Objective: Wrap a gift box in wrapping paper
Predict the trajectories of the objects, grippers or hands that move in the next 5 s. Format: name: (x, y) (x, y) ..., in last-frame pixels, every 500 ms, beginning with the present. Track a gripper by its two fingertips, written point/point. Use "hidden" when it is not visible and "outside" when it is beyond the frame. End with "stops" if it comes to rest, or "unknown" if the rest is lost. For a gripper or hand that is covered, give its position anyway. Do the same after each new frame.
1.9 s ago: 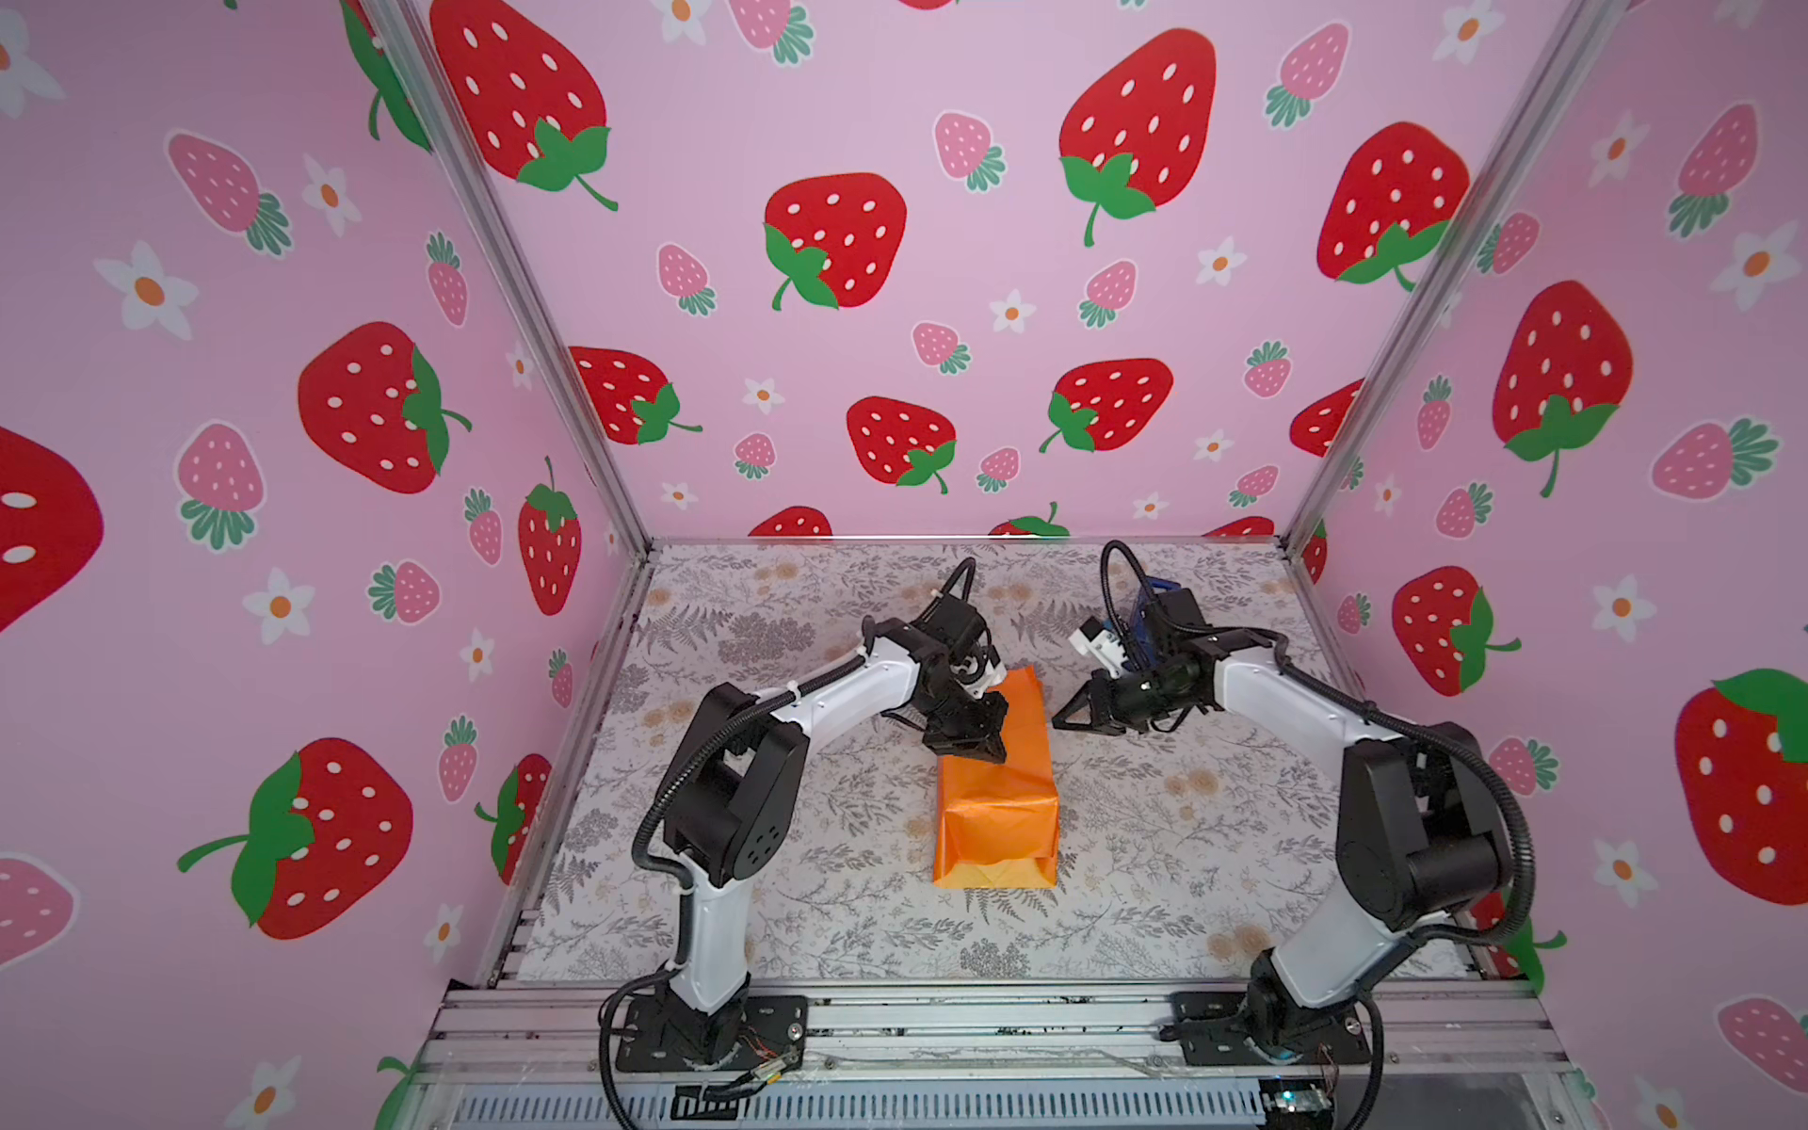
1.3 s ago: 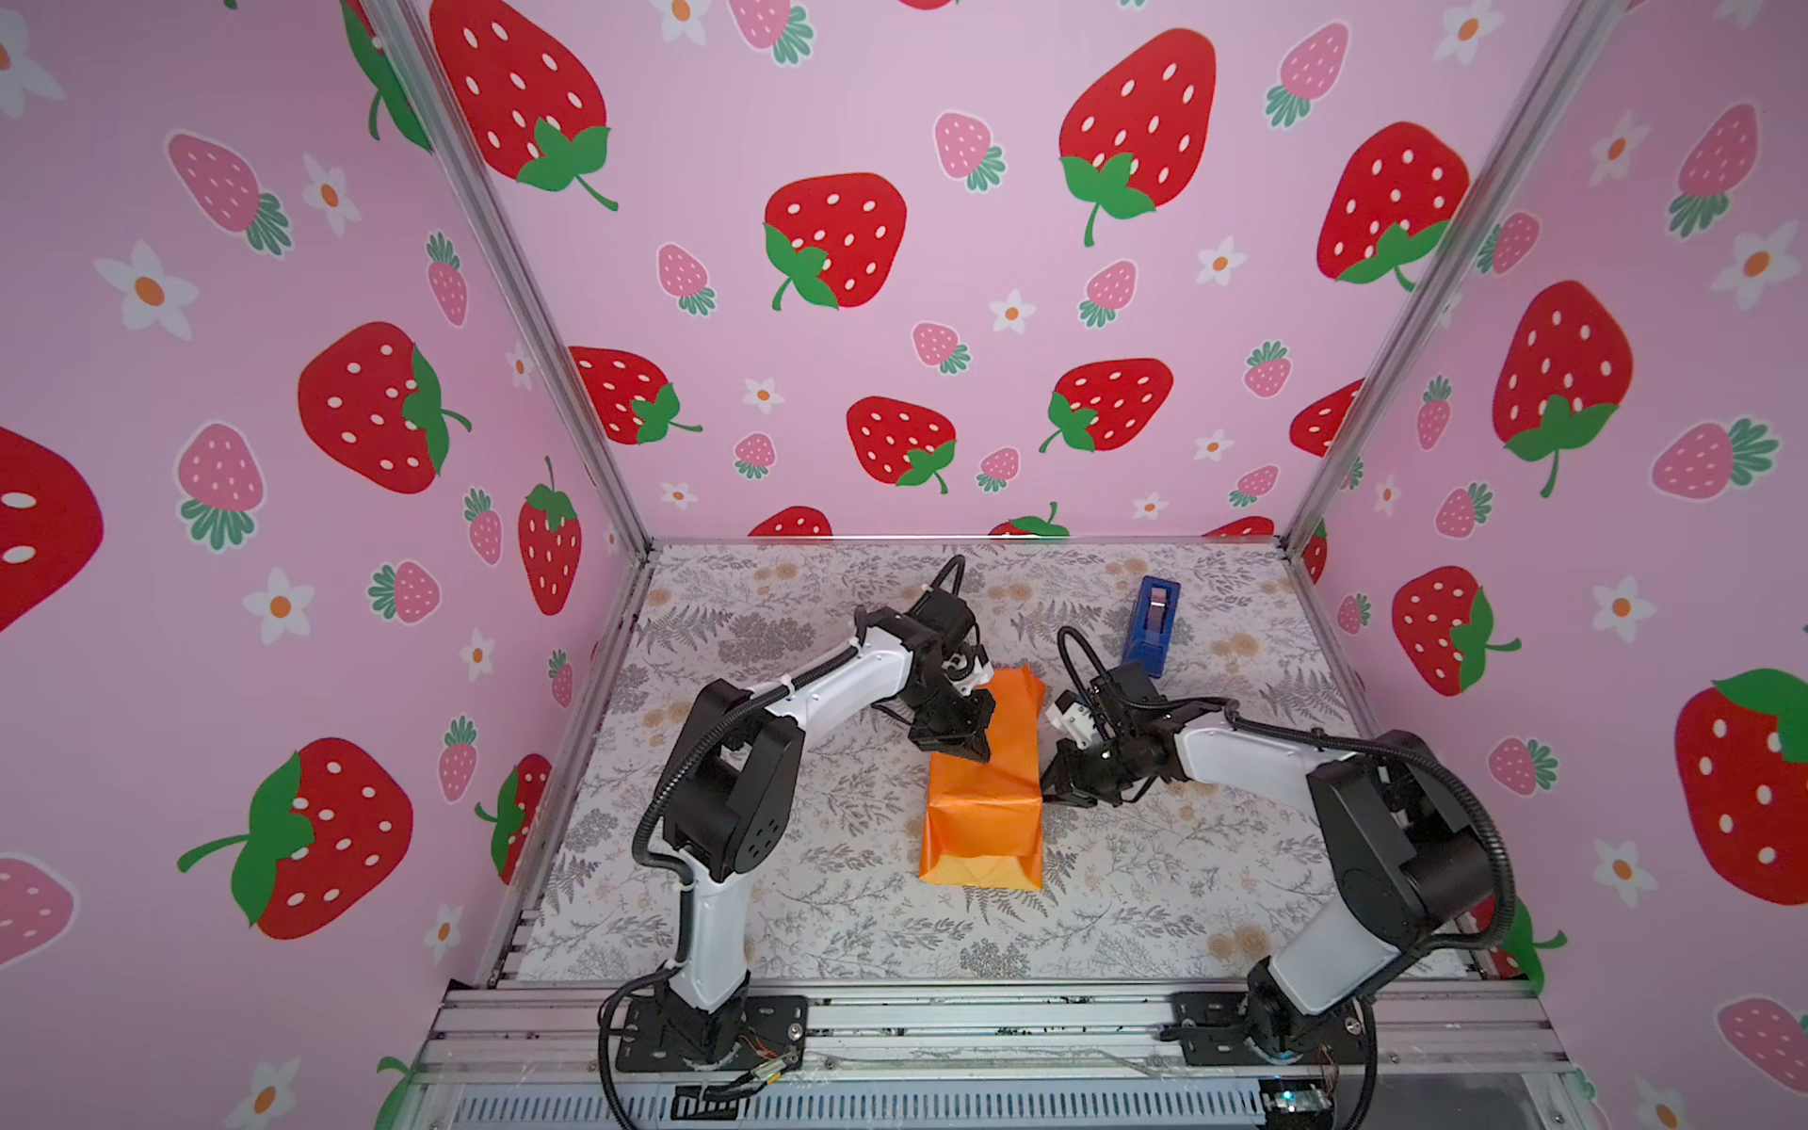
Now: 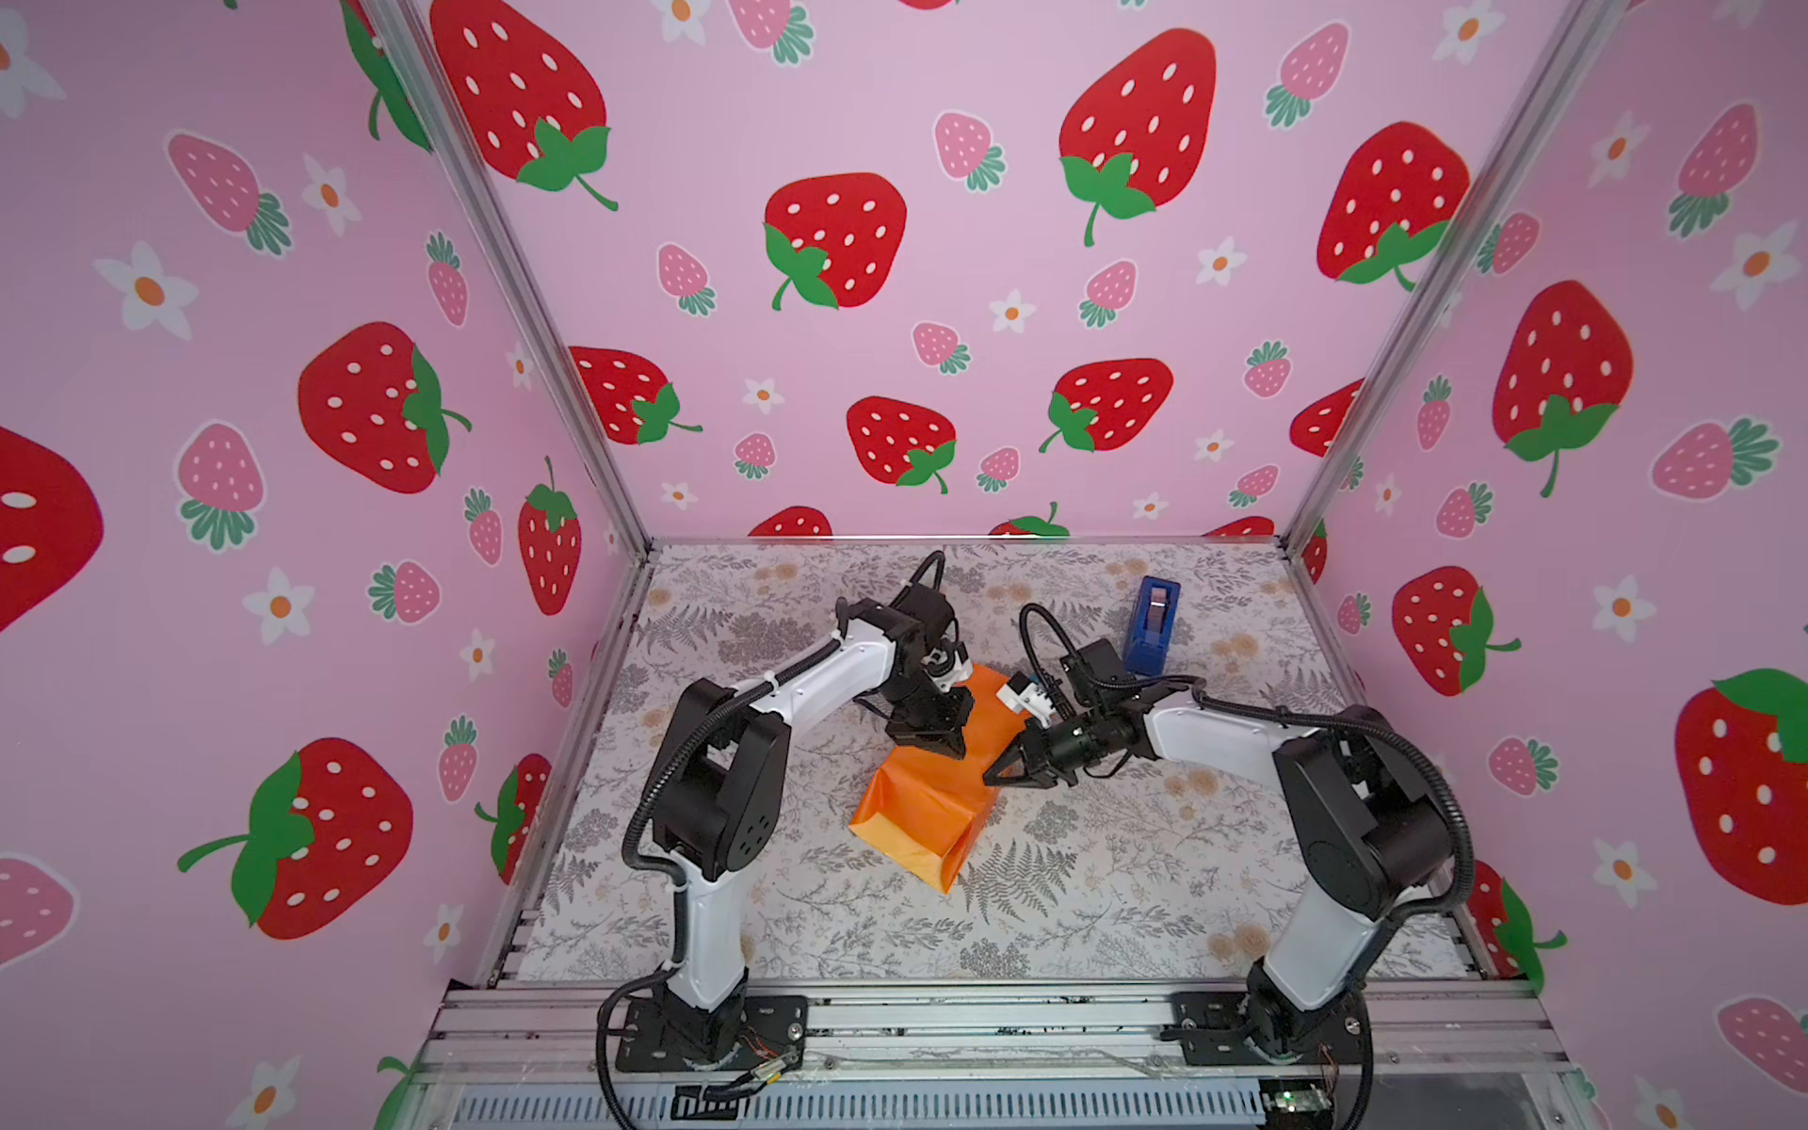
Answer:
robot's right gripper: (987, 780)/(987, 780) (992, 782)/(992, 782) (992, 784)/(992, 784) (1015, 801)/(1015, 802) (1033, 805)/(1040, 809) (1008, 785)/(1016, 794) (1009, 795)/(1009, 795) (996, 795)/(996, 795) (1009, 807)/(1014, 811) (1001, 787)/(1001, 787) (994, 803)/(994, 803)

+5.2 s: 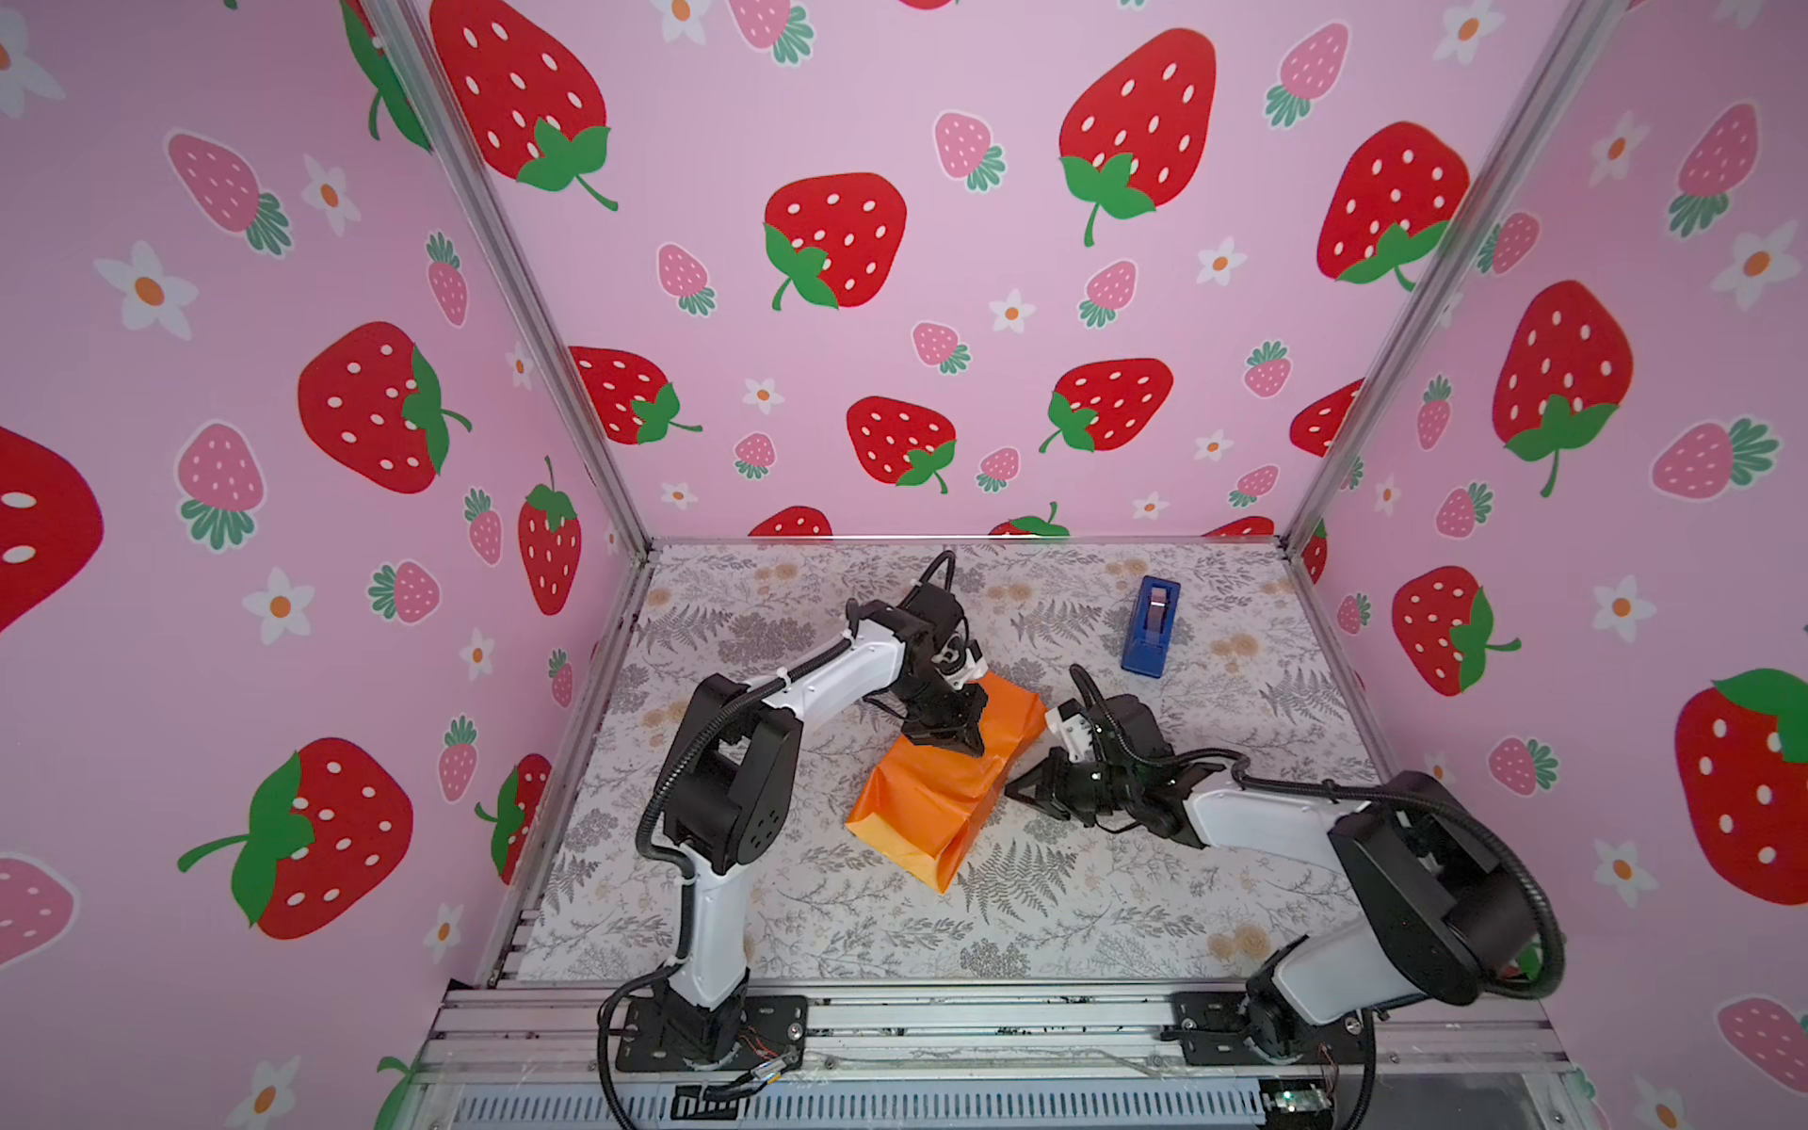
robot's left gripper: (978, 754)/(979, 754) (977, 753)/(977, 753) (975, 754)/(975, 754) (967, 749)/(970, 749) (862, 691)/(895, 684) (892, 753)/(922, 742) (916, 712)/(926, 710) (948, 735)/(948, 735) stops
robot's right gripper: (1006, 793)/(1006, 793) (988, 797)/(988, 797) (992, 791)/(992, 791) (1000, 792)/(1000, 792) (987, 749)/(1008, 766) (977, 705)/(994, 718) (1032, 694)/(1044, 698) (971, 800)/(971, 800) (956, 795)/(956, 795) (965, 793)/(965, 793) (988, 785)/(988, 785)

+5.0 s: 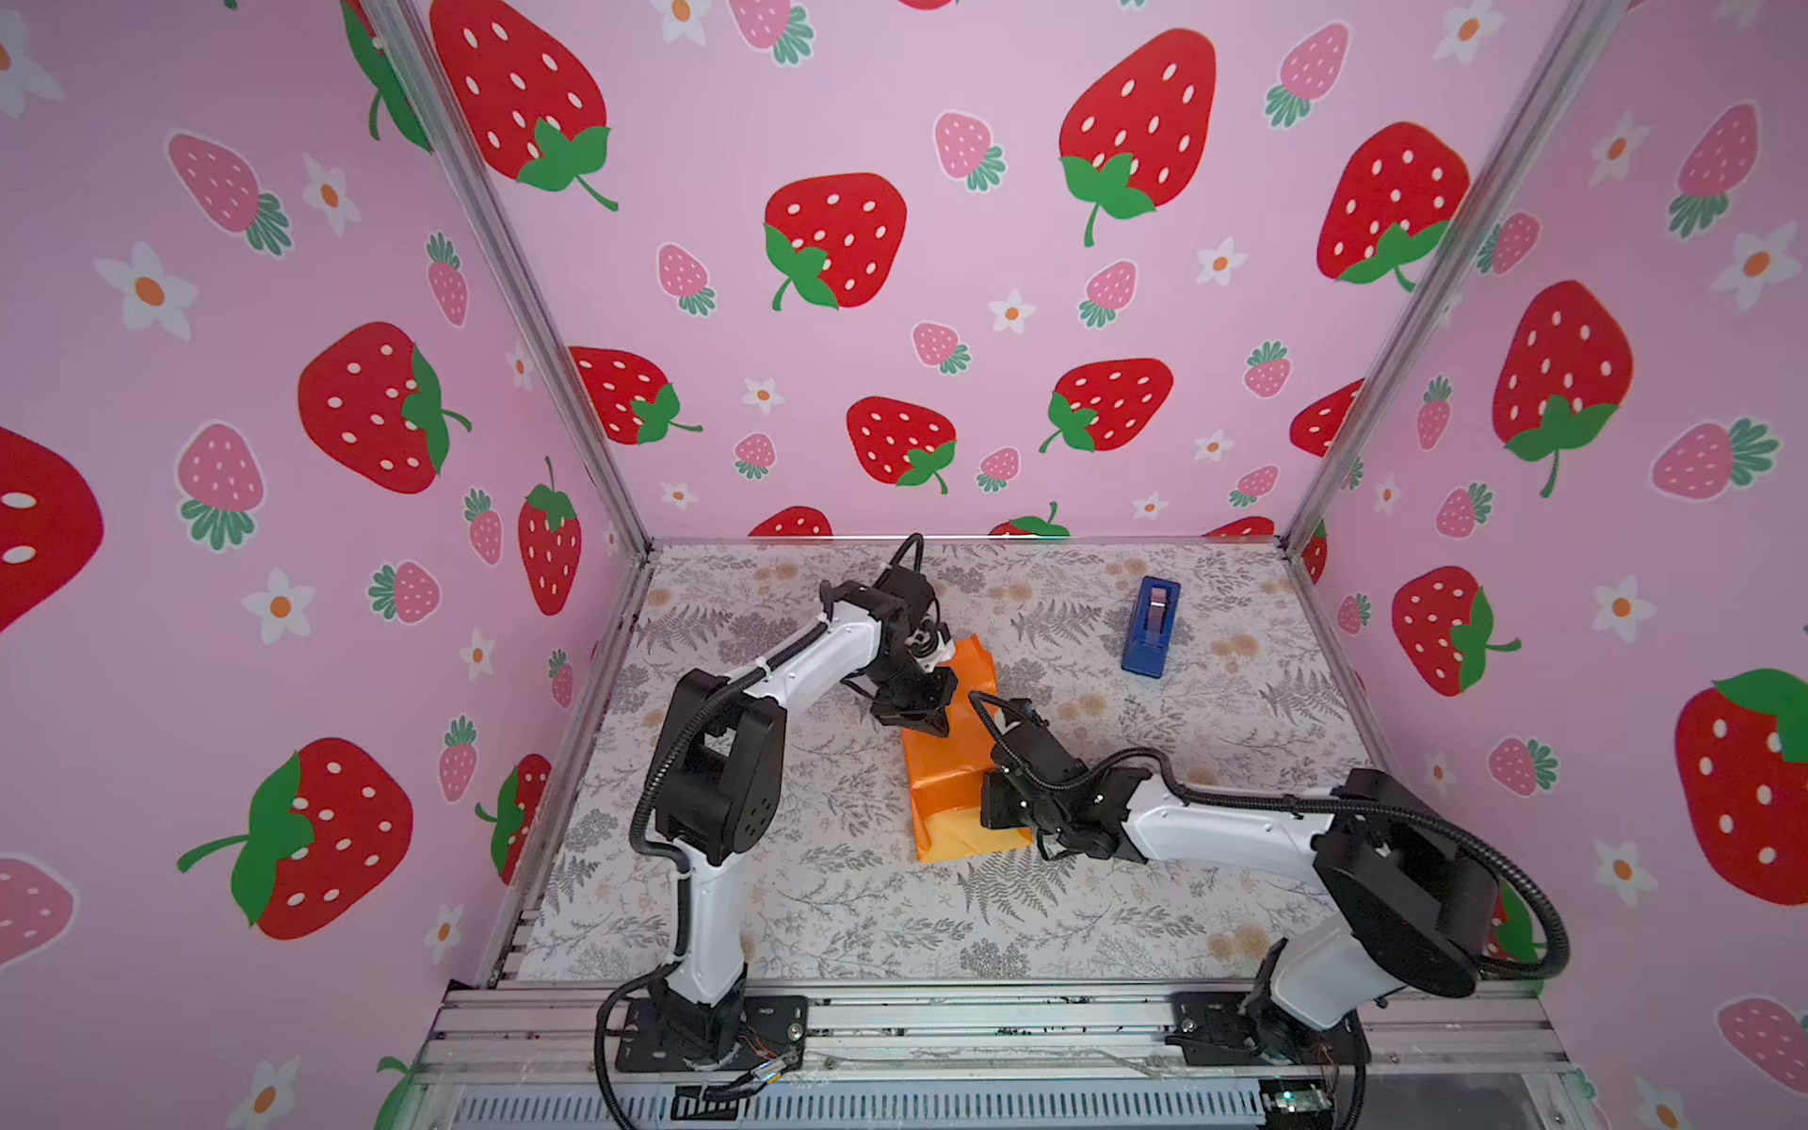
robot's left gripper: (947, 733)/(947, 733) (946, 734)/(947, 734) (946, 734)/(947, 734) (946, 736)/(946, 736) (946, 735)/(946, 735) (946, 736)/(946, 736) (945, 735)/(946, 735) (945, 736)/(946, 736) (945, 736)/(946, 736) (945, 735)/(946, 735) (906, 684)/(922, 689)
robot's right gripper: (988, 785)/(988, 785) (989, 793)/(989, 793) (931, 795)/(931, 795) (935, 805)/(935, 805) (906, 812)/(928, 804) (906, 818)/(921, 812) (941, 815)/(953, 811) (937, 827)/(948, 823) (951, 811)/(951, 811) (956, 797)/(962, 795) (964, 788)/(971, 787)

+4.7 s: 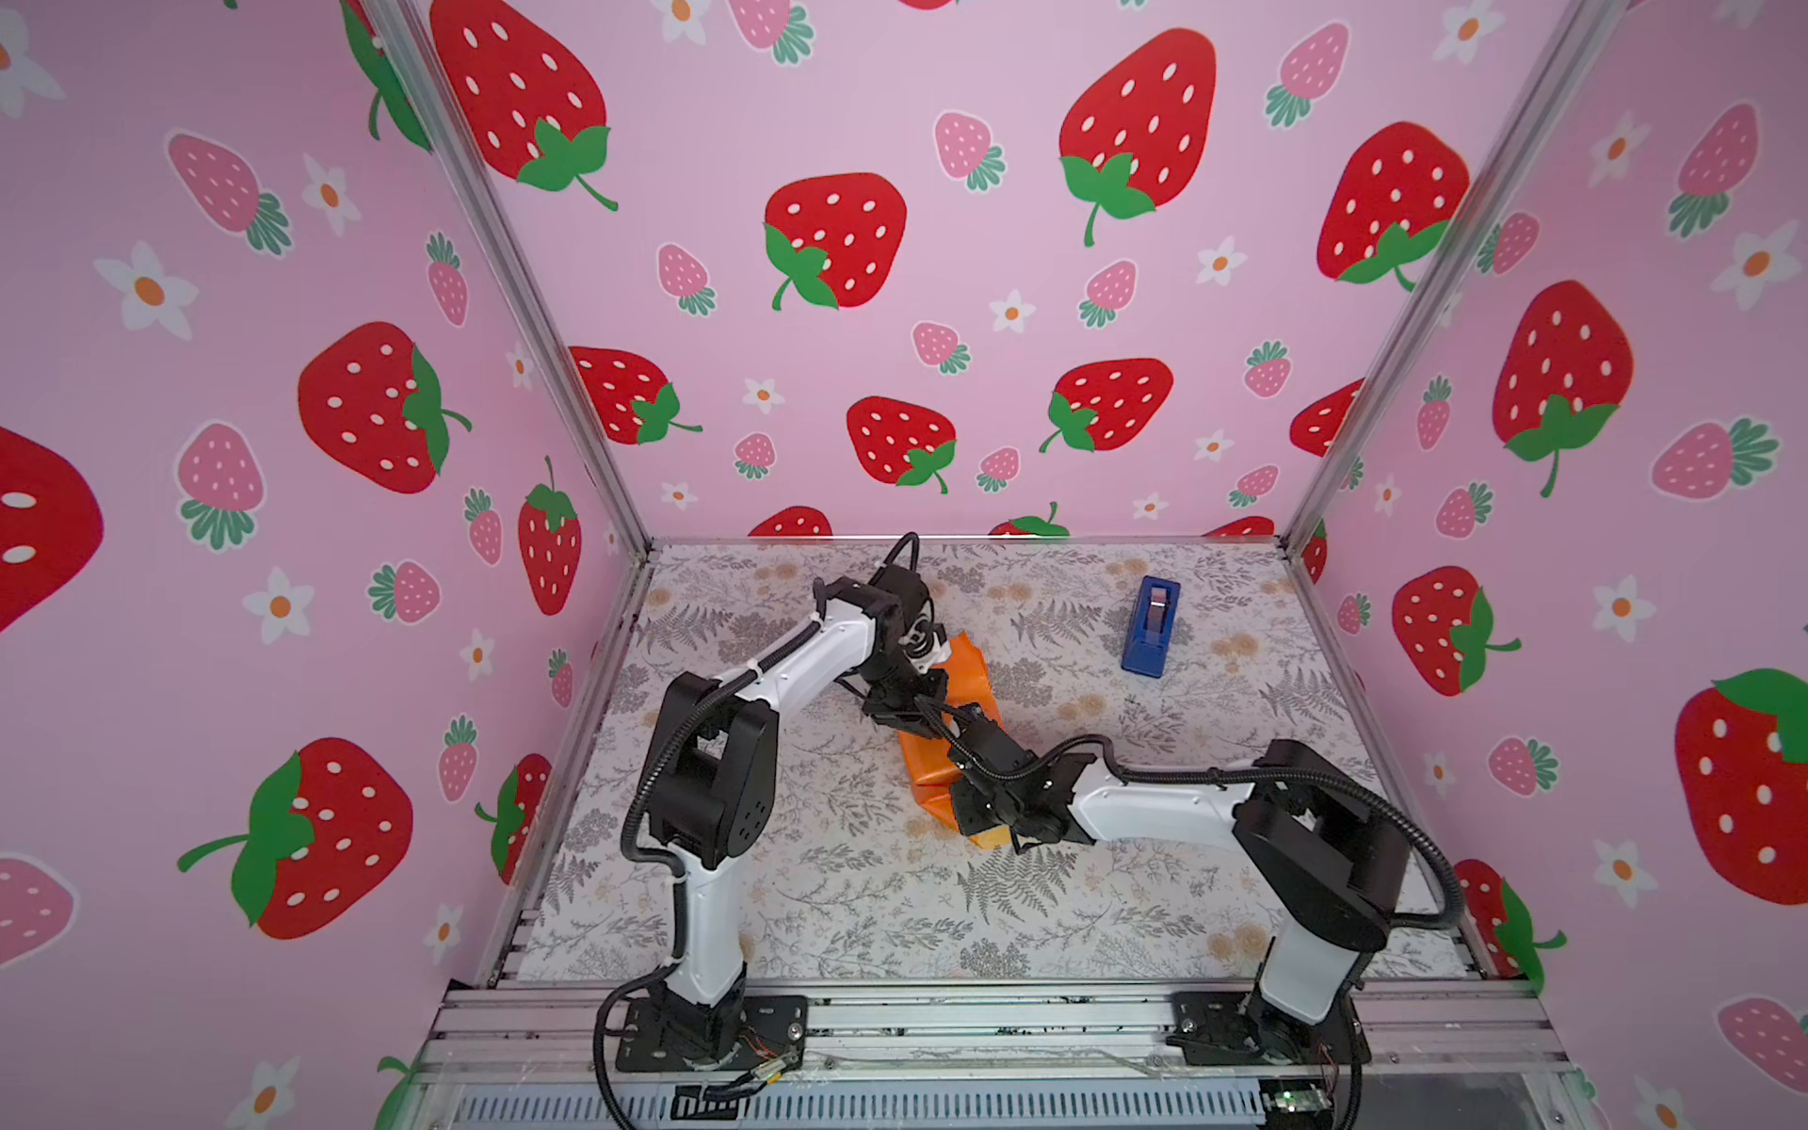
gift box in orange wrapping paper: (955, 734) (952, 726) (952, 720) (958, 718) (958, 717) (955, 713) (949, 708) stops
robot's left gripper: (935, 733)/(942, 734) (894, 704)/(910, 718) (912, 740)/(923, 775) (929, 731)/(938, 771) (928, 732)/(936, 768) (928, 732)/(935, 767) (924, 730)/(932, 765) (938, 675)/(945, 689) (936, 716)/(937, 717) stops
robot's right gripper: (960, 793)/(969, 790) (963, 791)/(970, 789) (964, 799)/(971, 799) (1005, 789)/(1011, 790) (957, 795)/(957, 795) (958, 778)/(958, 778) (963, 762)/(963, 762) (980, 756)/(980, 756) (961, 774)/(961, 774) (982, 748)/(982, 748) (966, 748)/(966, 748)

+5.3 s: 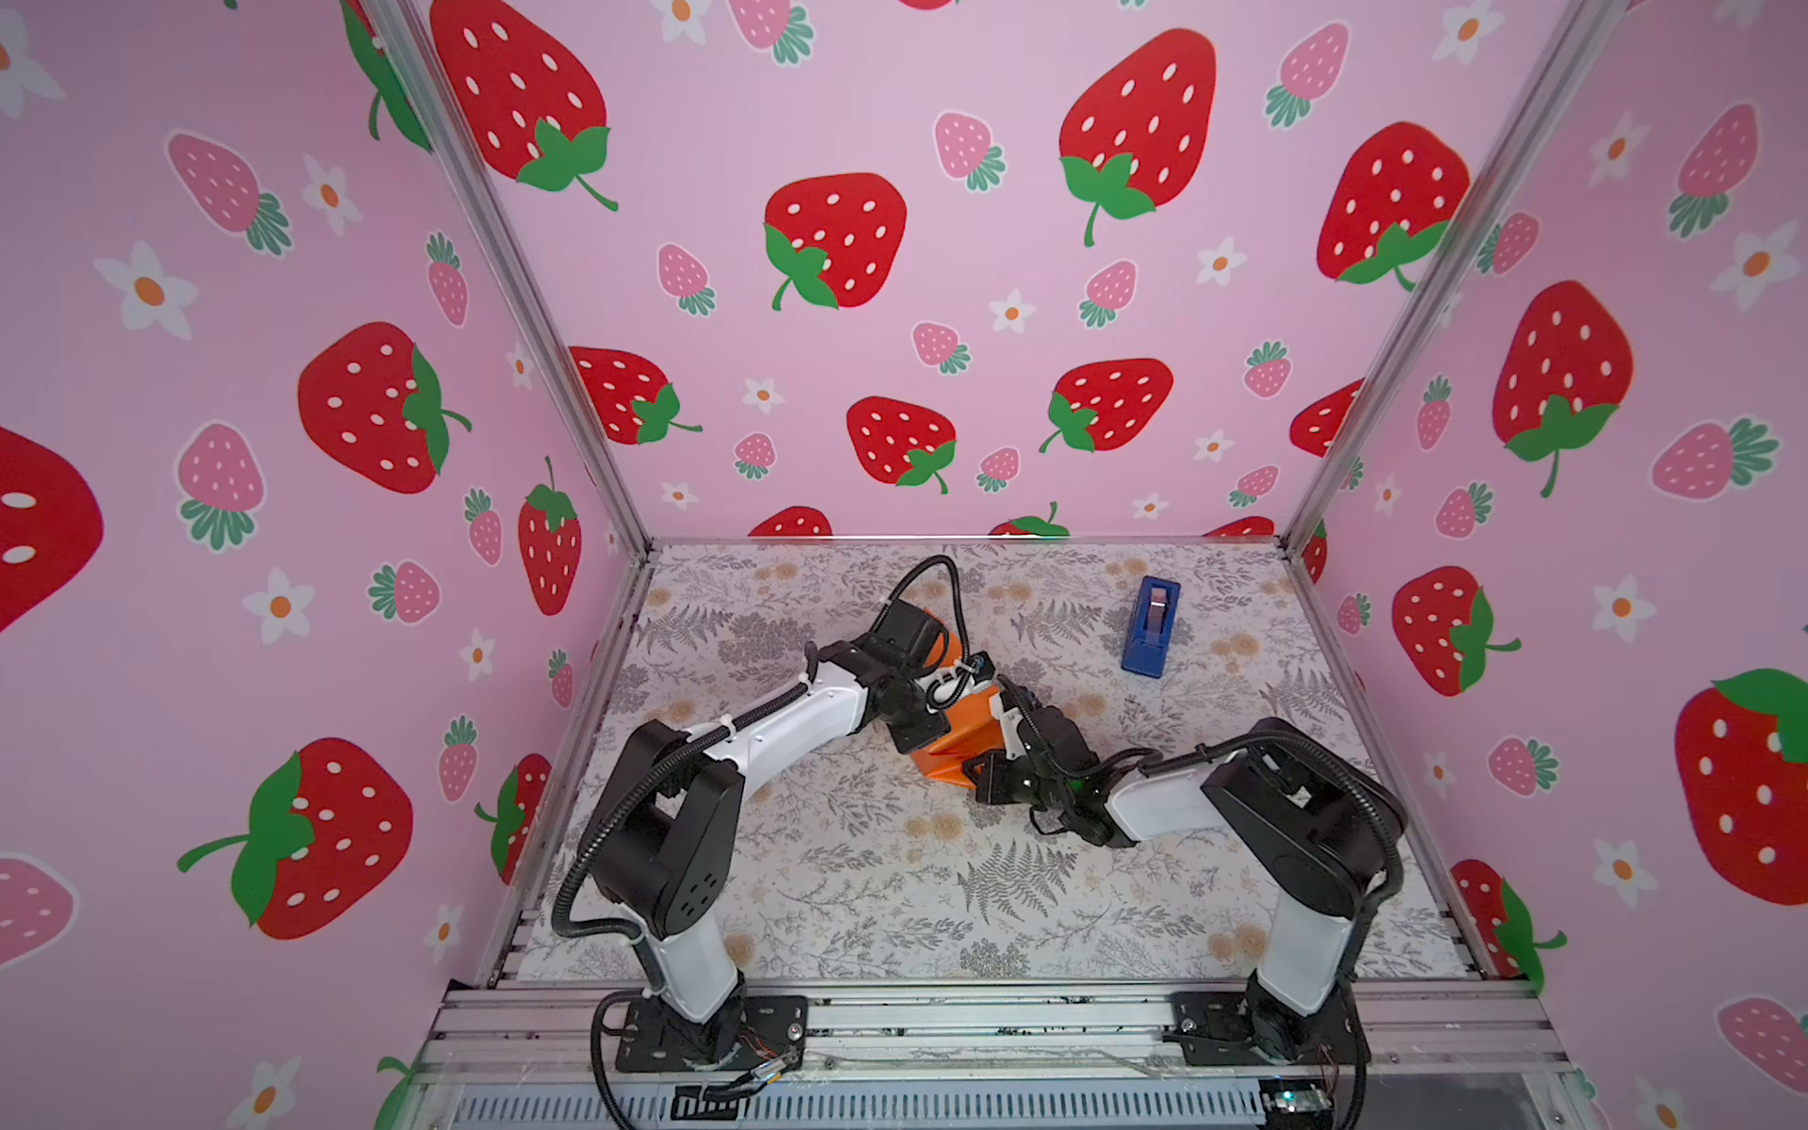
robot's right gripper: (963, 767)/(963, 767) (966, 742)/(966, 742) (962, 755)/(962, 755) (1005, 769)/(1005, 769) (1024, 728)/(1039, 730) (997, 729)/(1010, 729) (957, 742)/(969, 740) (976, 742)/(984, 741) (966, 737)/(966, 737) stops

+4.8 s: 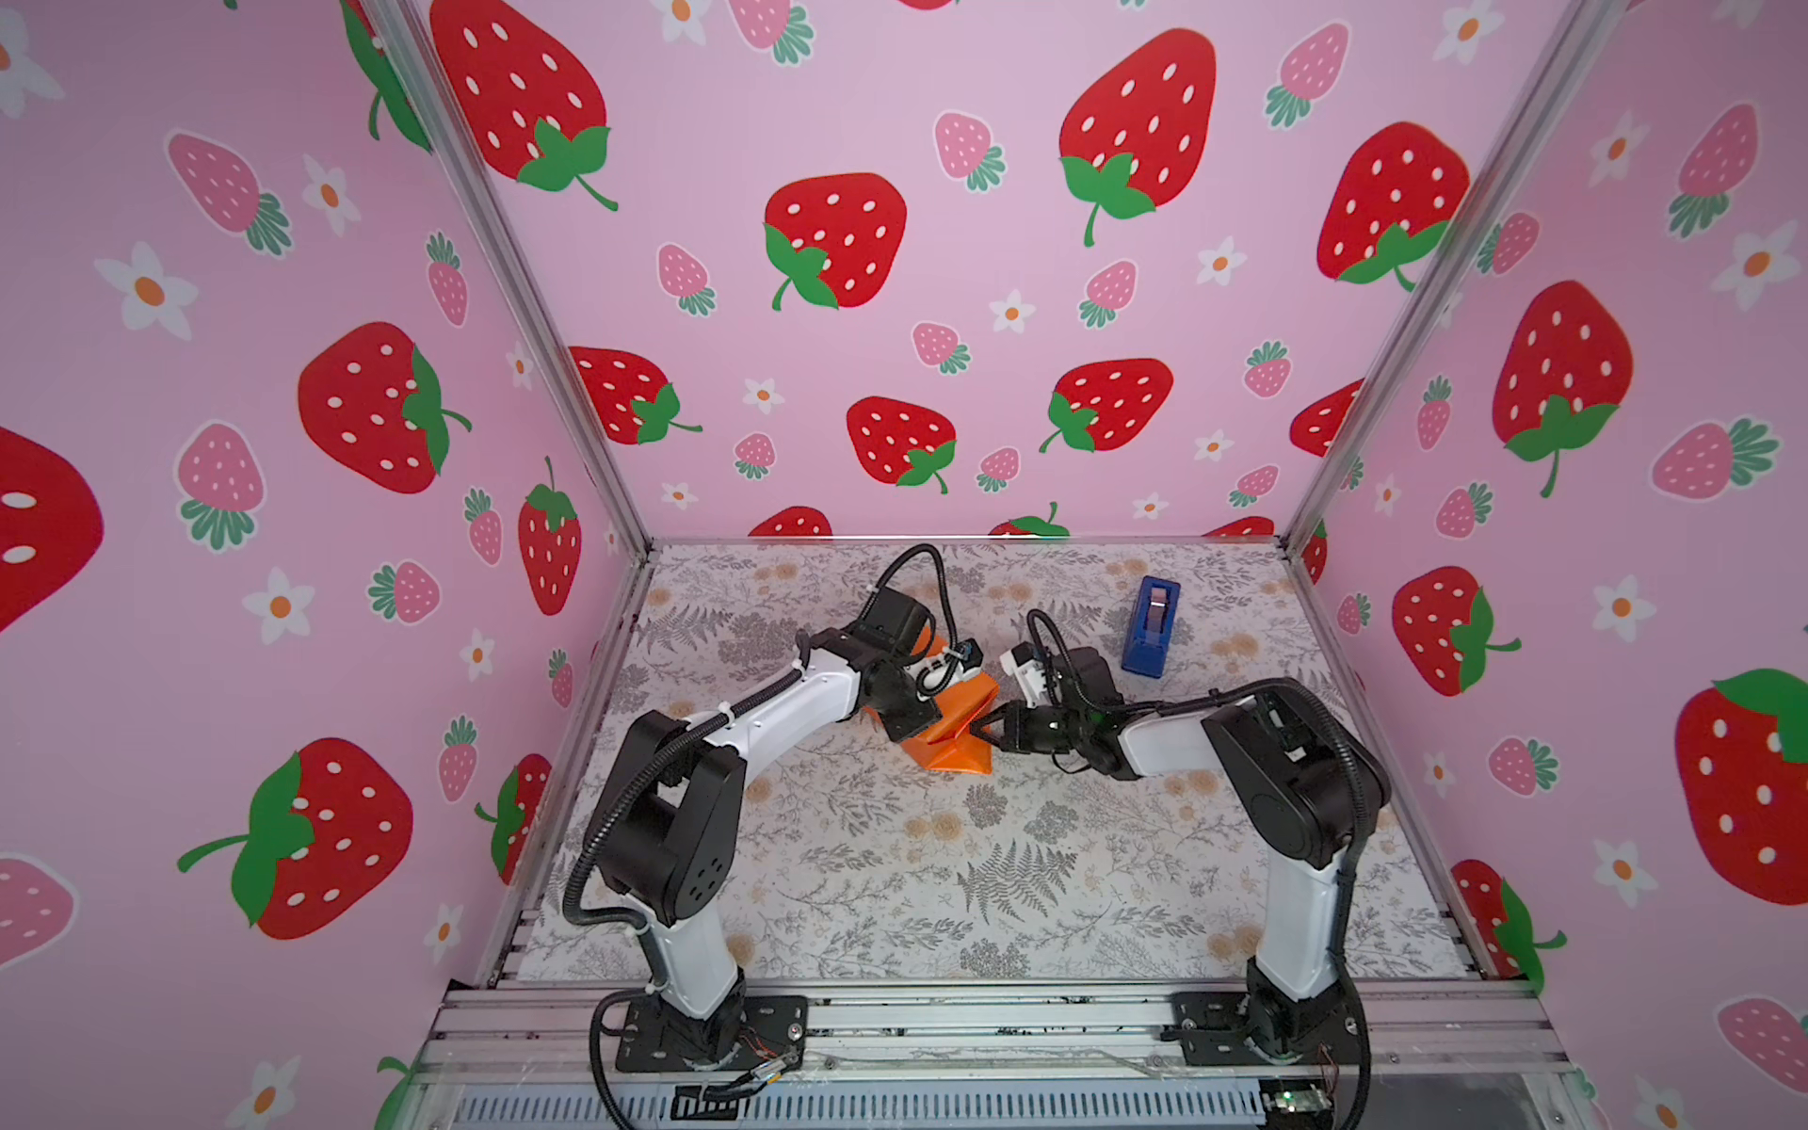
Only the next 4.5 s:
robot's left gripper: (926, 712)/(926, 713) (926, 713)/(926, 713) (926, 712)/(926, 713) (926, 713)/(926, 713) (926, 713)/(927, 713) (926, 712)/(927, 713) (926, 713)/(926, 713) (926, 714)/(926, 714) (924, 722)/(925, 723) (919, 730)/(934, 779)
robot's right gripper: (971, 729)/(971, 729) (977, 730)/(977, 730) (977, 759)/(977, 759) (989, 762)/(1003, 769) (972, 761)/(988, 775) (975, 749)/(993, 761) (977, 754)/(989, 759) (985, 761)/(985, 761) (977, 761)/(977, 761) (968, 757)/(968, 757)

